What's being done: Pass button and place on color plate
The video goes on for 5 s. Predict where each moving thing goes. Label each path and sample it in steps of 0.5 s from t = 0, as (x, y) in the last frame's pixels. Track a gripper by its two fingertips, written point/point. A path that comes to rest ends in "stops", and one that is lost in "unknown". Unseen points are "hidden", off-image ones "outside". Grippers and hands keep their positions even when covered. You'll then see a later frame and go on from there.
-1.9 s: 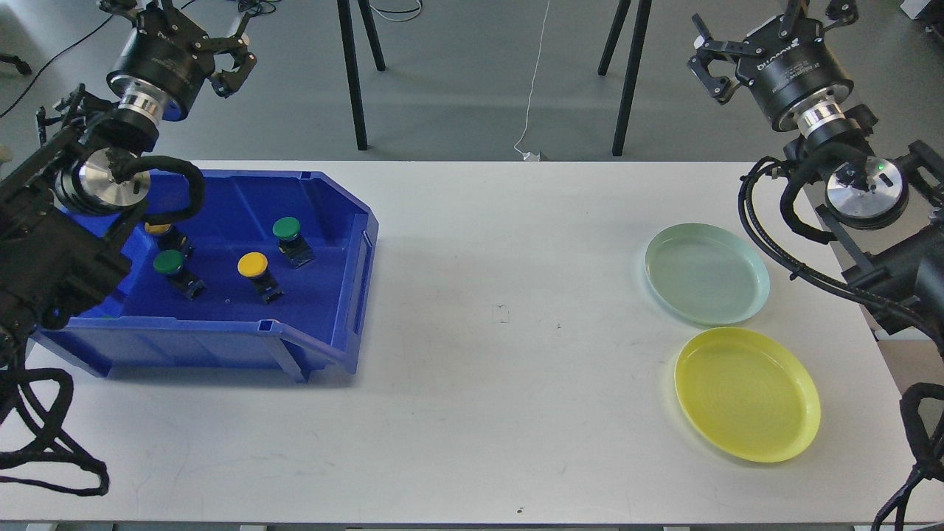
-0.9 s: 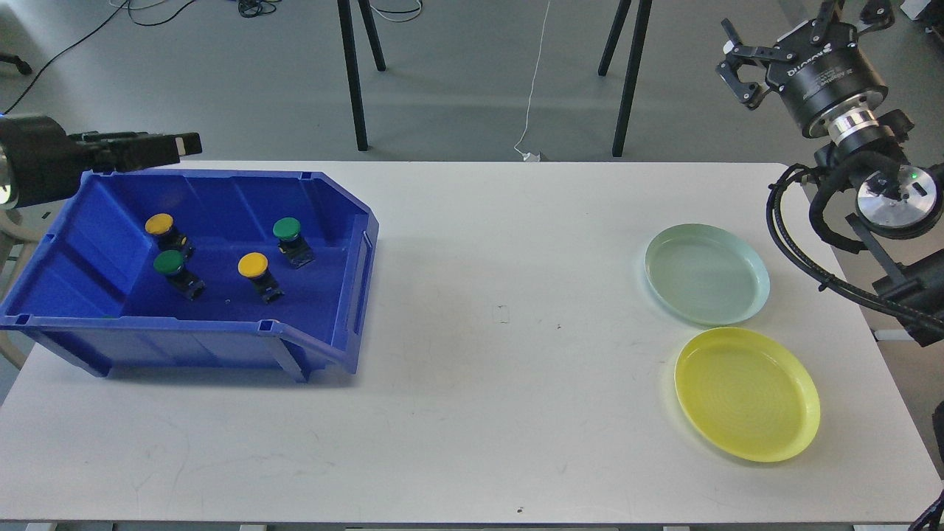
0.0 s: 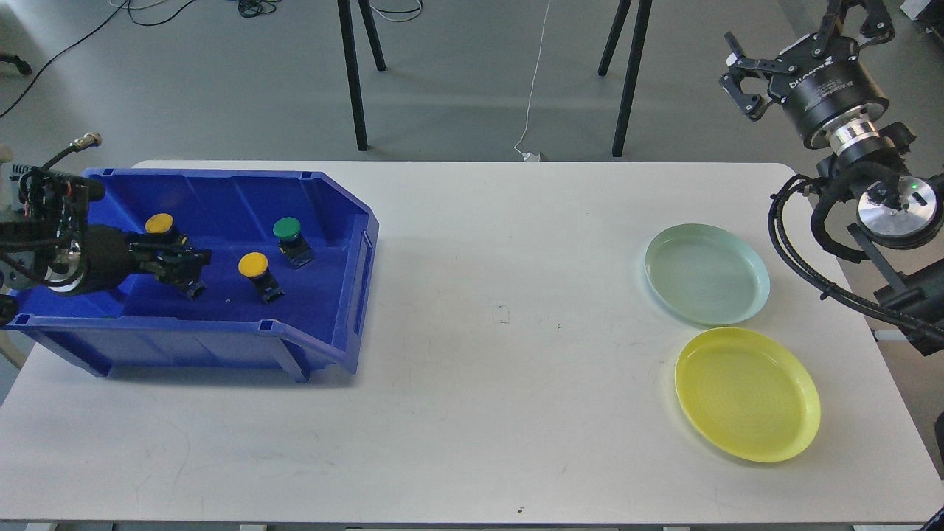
green push button: (179, 274) (179, 274) (179, 274) (187, 272) (170, 248) (215, 116) (421, 53) (546, 65) (556, 87) (553, 94) (570, 94)
robot's left gripper: (201, 260)/(156, 248) (185, 265)/(148, 256) (179, 269)/(149, 262) (186, 268)/(165, 263) (168, 256)/(147, 248) (177, 115)/(155, 109) (409, 34)/(392, 30) (542, 53)/(524, 51) (541, 89)/(524, 87) (542, 89)/(524, 87) (552, 89)/(507, 85)
robot's right gripper: outside/(732, 32) outside/(730, 33) outside/(729, 33) outside/(729, 33) outside/(730, 31) outside/(754, 17) outside/(726, 30) (646, 64)/(604, 130) (601, 63)/(565, 121) (570, 84)/(559, 102) (576, 79)/(567, 95)

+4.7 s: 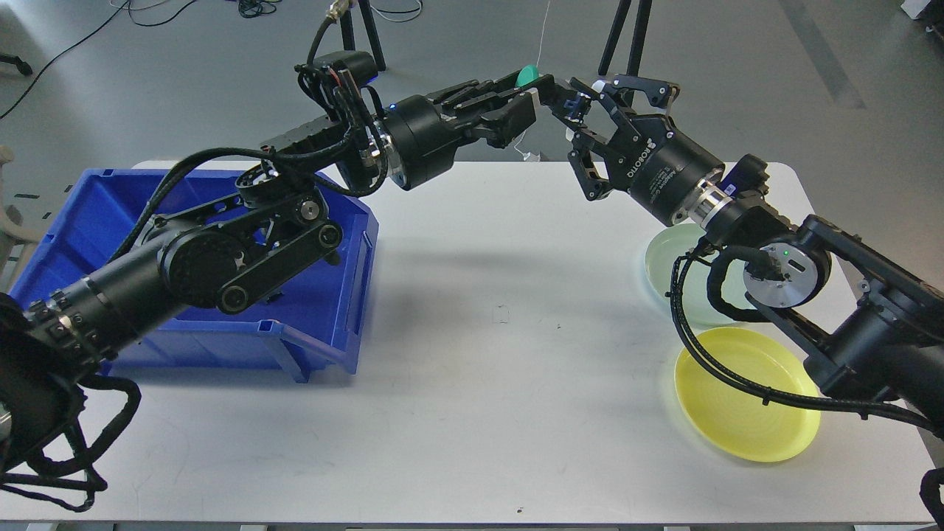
green push button: (553, 94) (580, 94) (735, 234) (723, 273) (679, 263) stops
yellow push button: (260, 277) (260, 277) (260, 277) (260, 277) (260, 277) (260, 277) (260, 277) (260, 277) (260, 277) (263, 276) (269, 251)
robot's left gripper: (546, 92)/(518, 88) (546, 64)/(503, 67) outside/(407, 14) outside/(406, 20) outside/(377, 20) (294, 128)/(256, 124) (298, 251)/(263, 225) (277, 265)/(241, 242) (271, 277)/(237, 255) (270, 272)/(250, 260) (269, 247)/(255, 238)
robot's right gripper: (569, 84)/(560, 101) (606, 81)/(596, 97) (755, 225)/(751, 239) (746, 248)/(739, 282) (829, 140)/(797, 200) (932, 36)/(856, 97) (924, 39)/(848, 99) (908, 44)/(834, 102) stops

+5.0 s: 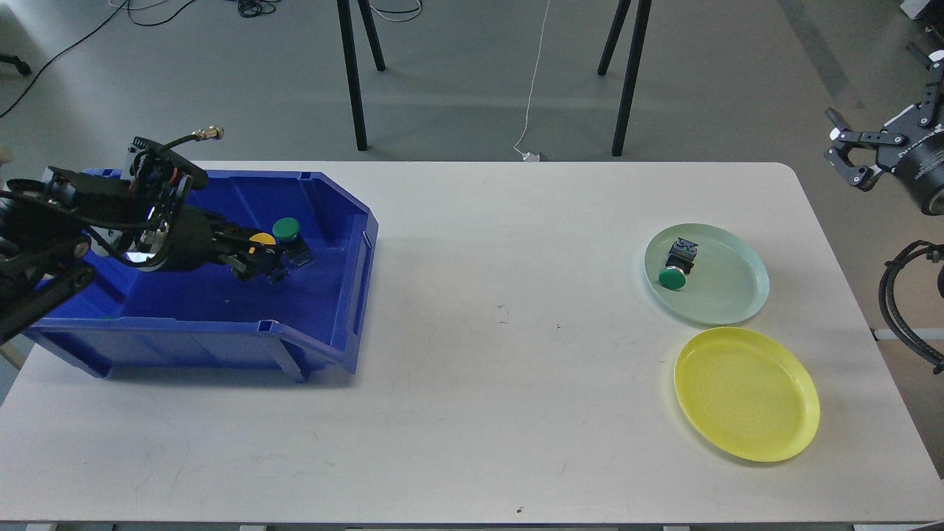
yellow push button: (268, 258) (280, 111) (479, 104) (550, 131) (555, 137) (563, 142) (610, 156) (739, 292) (768, 364) (732, 361) (729, 360)
robot's left gripper: (271, 251)/(257, 241) (257, 108)/(240, 102) (478, 78)/(464, 74) (552, 134)/(537, 127) (552, 134)/(536, 128) (555, 139)/(532, 129) (564, 127)/(517, 117) outside/(412, 8) outside outside outside/(298, 5)
robot's right gripper: (908, 47)/(834, 105) (885, 63)/(816, 120) (731, 106)/(681, 166) (630, 107)/(592, 161) (584, 123)/(560, 161) (568, 132)/(559, 146) (601, 135)/(592, 149) (758, 287)/(755, 301) (780, 346)/(777, 380) (797, 314)/(786, 374) outside/(888, 104)

